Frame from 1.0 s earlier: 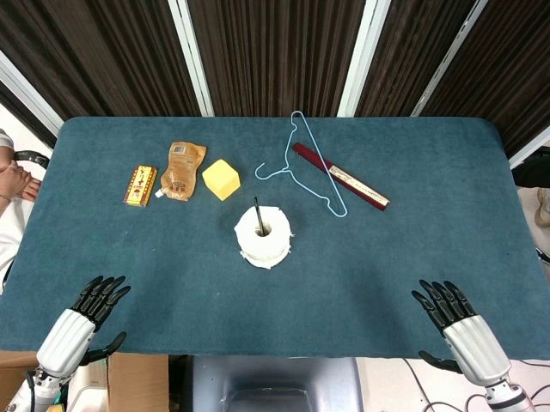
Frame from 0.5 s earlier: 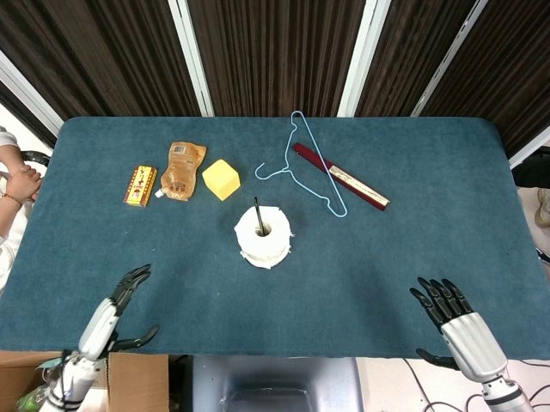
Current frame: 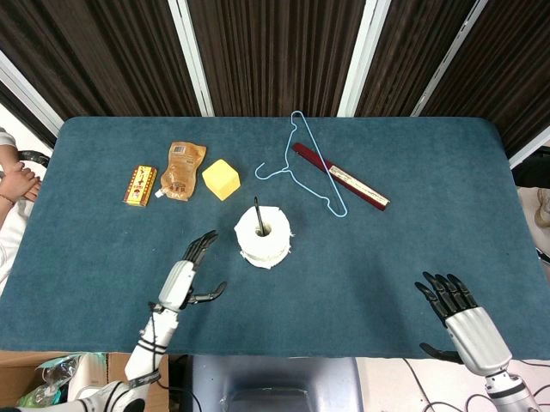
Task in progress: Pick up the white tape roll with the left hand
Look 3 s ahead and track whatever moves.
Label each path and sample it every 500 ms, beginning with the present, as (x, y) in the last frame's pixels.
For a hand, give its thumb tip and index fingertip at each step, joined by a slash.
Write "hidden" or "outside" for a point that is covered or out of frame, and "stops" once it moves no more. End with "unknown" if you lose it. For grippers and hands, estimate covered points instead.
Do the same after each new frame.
white tape roll: (263, 237) (263, 237) (266, 236) (272, 233) (269, 212) (248, 186) (179, 179)
black wire roll holder: (262, 236) (262, 236) (264, 235) (272, 232) (275, 225) (284, 223) (284, 223)
left robot hand: (225, 283)/(217, 234) (246, 265)/(235, 218) (265, 256)/(253, 211) (272, 250)/(258, 208) (266, 235)/(253, 186) (241, 218)/(223, 158) (177, 208)/(154, 155)
right robot hand: (420, 345)/(415, 283) (425, 339)/(423, 276) (433, 333)/(436, 270) (437, 332)/(442, 267) (438, 336)/(442, 272) (437, 340)/(440, 275) (434, 343)/(435, 278)

